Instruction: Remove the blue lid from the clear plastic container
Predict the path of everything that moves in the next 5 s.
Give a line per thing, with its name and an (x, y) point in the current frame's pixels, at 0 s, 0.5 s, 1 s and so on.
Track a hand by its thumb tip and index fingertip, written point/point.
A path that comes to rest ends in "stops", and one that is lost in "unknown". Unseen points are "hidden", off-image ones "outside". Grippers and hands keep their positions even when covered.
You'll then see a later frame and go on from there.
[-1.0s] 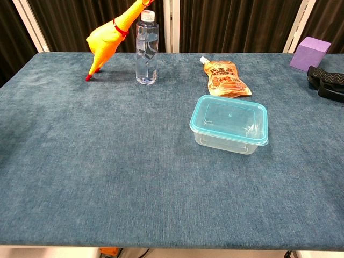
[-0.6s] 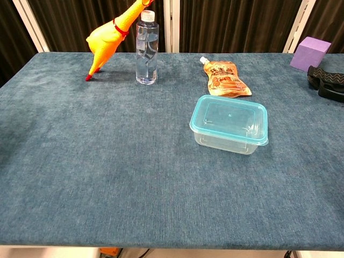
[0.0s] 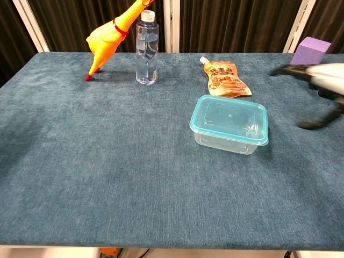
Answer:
blue plastic lid: (230, 119) (203, 119) (194, 123) (178, 127) (178, 127) (178, 127) (182, 126) (184, 126) (182, 125) (180, 124) (179, 121)
clear plastic container: (228, 127) (203, 127) (194, 130) (178, 134) (178, 134) (178, 134) (182, 133) (183, 132) (182, 132) (180, 130) (179, 128)
left robot hand: outside outside (22, 118)/(56, 55) (70, 136)/(112, 72) (125, 157)/(171, 99) (151, 152)/(190, 99) (160, 153)/(190, 105) (163, 153)/(191, 104) (162, 153)/(190, 104) (158, 152)/(188, 103) (155, 150)/(185, 102)
right robot hand: (298, 125)/(269, 74) (236, 117)/(197, 69) (232, 129)/(190, 78) (228, 130)/(191, 71) (305, 85)/(278, 5) (297, 102)/(270, 21) (248, 141)/(213, 66) (218, 156)/(183, 84) (210, 154)/(174, 83) (206, 153)/(169, 83) (202, 147)/(167, 74)

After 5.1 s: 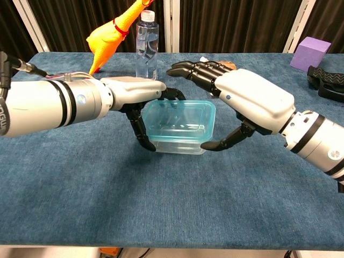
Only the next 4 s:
blue plastic lid: (178, 121) (177, 119) (177, 118) (178, 116) (178, 113) (179, 107) (182, 96) (225, 78) (267, 81)
left robot hand: (155, 150)/(185, 102) (154, 149)/(183, 101) (154, 149)/(183, 101) (154, 148)/(184, 100) (153, 147)/(183, 98) (146, 140)/(178, 88) (135, 128)/(167, 72) (89, 102)/(111, 40) outside
right robot hand: (201, 146)/(167, 72) (200, 140)/(168, 65) (200, 135)/(173, 68) (199, 128)/(191, 104) (198, 122)/(201, 113) (202, 118)/(205, 109) (209, 110)/(211, 100) (248, 92)/(251, 83) (290, 92)/(279, 60)

